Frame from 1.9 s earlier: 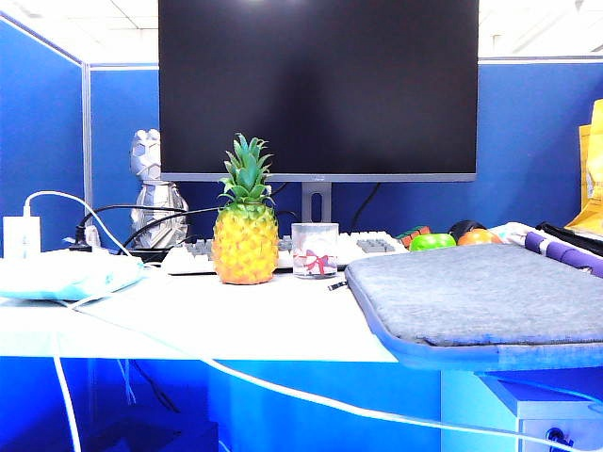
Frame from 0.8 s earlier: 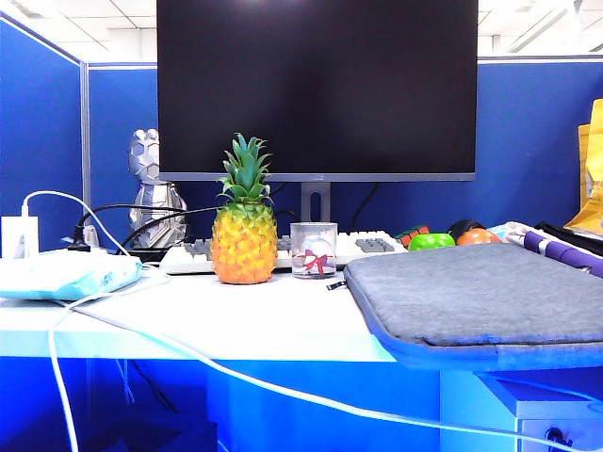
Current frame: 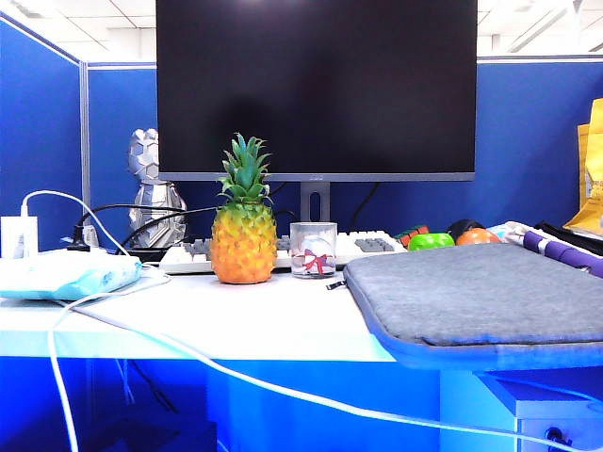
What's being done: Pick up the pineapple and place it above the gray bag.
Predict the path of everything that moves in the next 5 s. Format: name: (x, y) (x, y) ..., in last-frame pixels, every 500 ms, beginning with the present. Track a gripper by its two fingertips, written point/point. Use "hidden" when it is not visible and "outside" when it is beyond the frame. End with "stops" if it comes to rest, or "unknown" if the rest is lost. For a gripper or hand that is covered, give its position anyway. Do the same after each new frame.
yellow pineapple with green leaves: (245, 220) (245, 220) (245, 220) (245, 220) (245, 220) (261, 217) (284, 161) (395, 97) (431, 176) (473, 189) (475, 205)
robot's left gripper: outside (220, 70)/(266, 62) (230, 120)/(272, 115) (230, 165)/(272, 161) (245, 180)/(286, 172) (269, 179)/(280, 176) (286, 119)/(296, 115) (408, 29)/(418, 22) (439, 119)/(450, 113) (481, 125)/(493, 119) (484, 153)/(496, 148)

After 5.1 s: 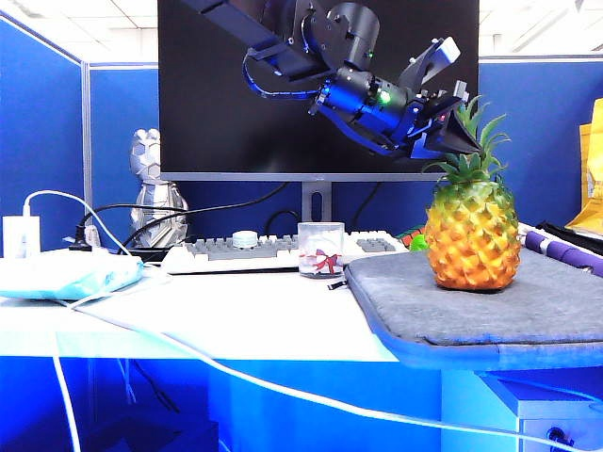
robot's left gripper: (485, 154)/(497, 149) (487, 154)/(499, 149) (471, 168)/(519, 143) (466, 169)/(516, 145) (465, 167)/(516, 142) (456, 152)/(508, 127) (460, 152)/(511, 123) (462, 147)/(513, 112) (457, 147)/(508, 110) (423, 126)/(473, 95) (306, 17)/outside

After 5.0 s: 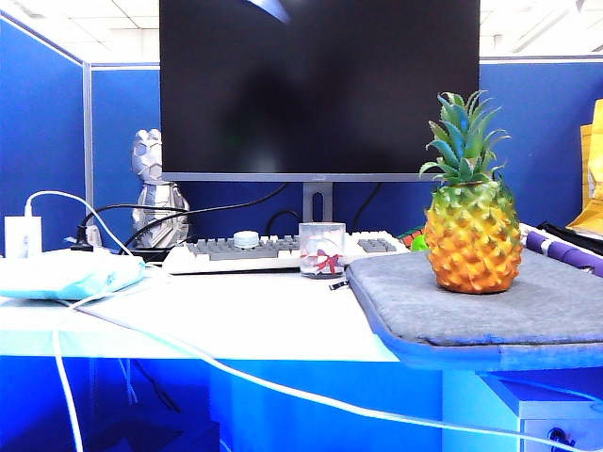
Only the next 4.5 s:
robot's left gripper: (295, 8)/outside outside outside outside outside outside outside outside outside outside

